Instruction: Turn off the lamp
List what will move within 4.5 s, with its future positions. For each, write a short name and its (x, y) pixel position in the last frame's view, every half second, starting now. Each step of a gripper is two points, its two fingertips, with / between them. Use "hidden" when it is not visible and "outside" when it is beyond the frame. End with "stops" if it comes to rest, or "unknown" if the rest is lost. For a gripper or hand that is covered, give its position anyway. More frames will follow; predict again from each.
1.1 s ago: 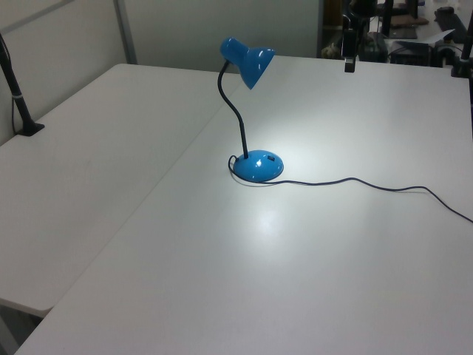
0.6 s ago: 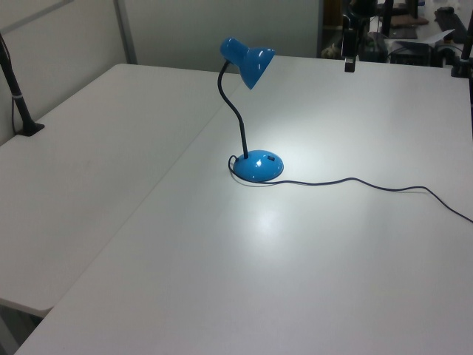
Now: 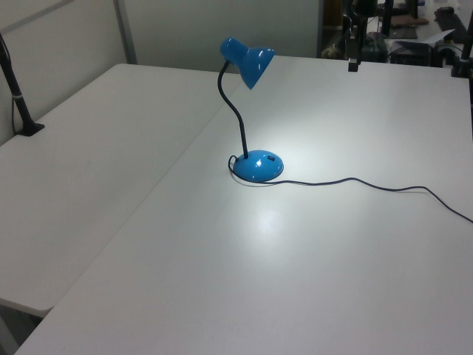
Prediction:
gripper: (356, 64)/(353, 71) (353, 70)/(353, 70) (334, 95)/(334, 96) (307, 135)/(307, 135) (287, 148)/(287, 148) (277, 155)/(277, 155) (274, 158)/(274, 158) (276, 160)/(276, 160) (282, 163)/(282, 163) (317, 142)/(317, 142)

